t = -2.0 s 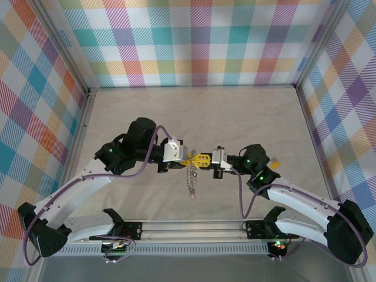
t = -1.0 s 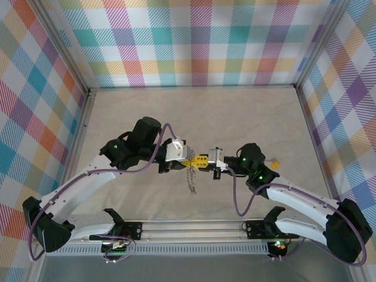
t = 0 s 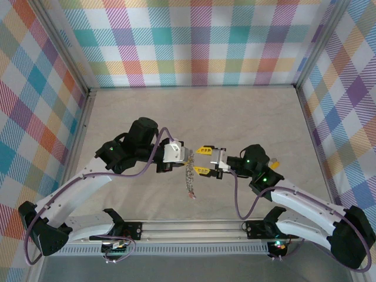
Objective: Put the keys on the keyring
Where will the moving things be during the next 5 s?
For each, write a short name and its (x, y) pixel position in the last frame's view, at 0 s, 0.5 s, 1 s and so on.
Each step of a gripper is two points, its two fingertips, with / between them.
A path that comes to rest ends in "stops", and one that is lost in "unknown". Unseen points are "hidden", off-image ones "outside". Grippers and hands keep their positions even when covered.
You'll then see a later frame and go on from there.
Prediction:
large metal keyring: (190, 172) (192, 166) (193, 166) (191, 164) (189, 166) stops
key with black tag: (192, 175) (190, 169) (191, 170) (192, 167) (191, 169) (190, 169) (189, 169) (187, 169) stops
key with red tag: (192, 195) (195, 182) (196, 190) (190, 185) stops
robot's right gripper: (194, 166)/(196, 153) (235, 132)/(250, 131) (271, 150)/(282, 161) (277, 152)/(282, 157) (273, 158)/(277, 162) (273, 158)/(278, 162) (271, 161)/(275, 163) (273, 159)/(277, 161) stops

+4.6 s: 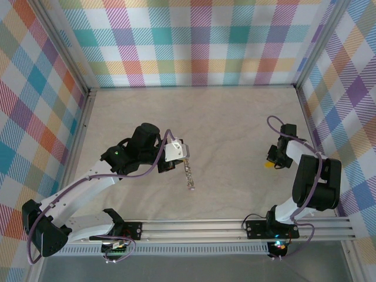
large metal keyring: (188, 166) (187, 166) (189, 170) (187, 170) (180, 172) stops
key with yellow tag: (270, 162) (270, 162) (252, 142) (237, 156) (234, 164) stops
key with black tag: (187, 169) (184, 169) (189, 172) (188, 172) (180, 174) (184, 172) stops
key with red tag: (192, 187) (190, 187) (193, 192) (188, 191) (178, 194) (186, 191) (189, 192) (188, 192) stops
robot's left gripper: (184, 156)/(184, 156) (184, 156)/(184, 156) (186, 159)/(186, 160) (184, 159)/(184, 159) (179, 161)/(179, 161) stops
robot's right gripper: (274, 161)/(276, 162) (275, 160)/(275, 160) (257, 139)/(257, 139) (239, 156)/(240, 156) (236, 160)/(238, 160) stops

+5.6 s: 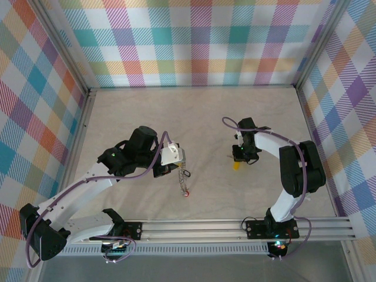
large metal keyring: (183, 172) (183, 172) (183, 171) (185, 170) (185, 170) (185, 171) (185, 172) (186, 173) (190, 175) (189, 179) (190, 180)
key with yellow tag: (236, 162) (236, 162) (234, 161) (232, 161) (233, 166) (233, 166) (225, 159) (214, 151) (206, 164) (202, 168) (199, 168)
key with black tag: (187, 173) (187, 174) (187, 174) (187, 174) (188, 173) (188, 174) (189, 175) (190, 176) (192, 176) (194, 180) (194, 180)
robot's left gripper: (180, 162)/(180, 162) (180, 162)/(180, 162) (180, 162)/(180, 162) (182, 161)/(182, 161) (182, 161)/(182, 161) (182, 162)/(182, 162) (182, 163)/(182, 163) (183, 164)/(183, 164) (187, 165)/(187, 165) (188, 168)/(188, 168) (189, 168)/(189, 168)
robot's right gripper: (237, 160)/(238, 160) (237, 160)/(238, 160) (236, 159)/(237, 159) (234, 159)/(234, 159) (233, 163)/(235, 162) (234, 163)/(235, 163) (227, 149)/(227, 149) (214, 145)/(214, 144) (203, 160)/(203, 160) (202, 167)/(202, 167) (198, 166)/(198, 166)

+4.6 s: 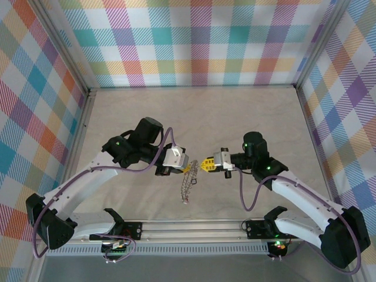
large metal keyring: (189, 180) (190, 180) (190, 180) (191, 181) (191, 180) (190, 178) stops
key with yellow tag: (201, 168) (199, 168) (196, 169) stops
key with red tag: (186, 201) (188, 200) (190, 200) (192, 202) (191, 199) (187, 197) (187, 191) (190, 171) (190, 194) (188, 201) (191, 197)
robot's left gripper: (188, 168)/(188, 168) (189, 168)/(189, 168) (190, 169)/(190, 169) (190, 168)/(190, 168) (190, 167)/(190, 167) (192, 164)/(191, 164) (193, 162)/(193, 162) stops
robot's right gripper: (201, 166)/(201, 166) (197, 167)/(197, 167) (195, 169)/(195, 169) (196, 169)/(196, 169) (196, 170)/(196, 169) (198, 175)/(196, 168) (198, 175)/(197, 165) (198, 169)/(198, 158) (196, 169)/(196, 159) (194, 167)/(194, 163) (195, 164)/(195, 164)

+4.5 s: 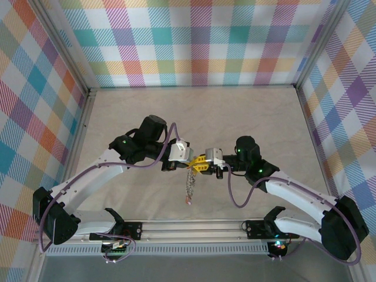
large metal keyring: (191, 178) (192, 176) (193, 174) (193, 174) (193, 174) (196, 172) (200, 171) stops
key with yellow tag: (194, 167) (196, 167) (197, 166) (198, 166) (199, 166) (199, 166) (201, 164) (203, 163) stops
key with black tag: (193, 180) (194, 178) (196, 175) (198, 175) (201, 178) (201, 176) (199, 172) stops
key with red tag: (188, 201) (191, 197) (195, 193) (194, 192) (192, 194) (196, 194) (197, 177) (198, 174) (200, 186) (200, 190) (200, 191)
robot's left gripper: (193, 162)/(193, 162) (192, 160)/(191, 163) (190, 158)/(190, 165) (193, 159)/(193, 165) (194, 163)/(194, 163) (196, 162)/(196, 162) (199, 159)/(199, 159) (200, 158)/(200, 158) (201, 156)/(201, 156) (201, 157)/(201, 157) (200, 159)/(200, 162)
robot's right gripper: (194, 167)/(194, 163) (195, 164)/(195, 164) (196, 164)/(196, 164) (196, 164)/(196, 164) (197, 164)/(197, 163) (199, 164)/(199, 157) (205, 163)/(205, 155) (203, 163)/(204, 155) (204, 162)/(205, 157) (204, 158)/(204, 158) (202, 159)/(202, 158)

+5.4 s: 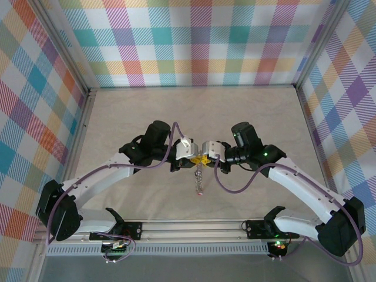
key with yellow tag: (203, 162) (203, 162) (204, 162) (204, 163) (205, 162) (207, 162) (207, 162) (206, 162) (207, 162) (209, 163) (212, 163)
key with black tag: (198, 173) (200, 173) (202, 173) (203, 172) (204, 171) (204, 173) (202, 174) (202, 173) (204, 174) (206, 173) (208, 172)
robot's right gripper: (202, 161)/(202, 161) (202, 161)/(202, 161) (206, 162)/(207, 155) (206, 162)/(206, 158) (205, 164)/(205, 159) (204, 161)/(204, 161) (205, 161)/(205, 161) (205, 162)/(205, 161) (205, 161)/(205, 161) (205, 163)/(206, 159) (213, 160)/(214, 156)

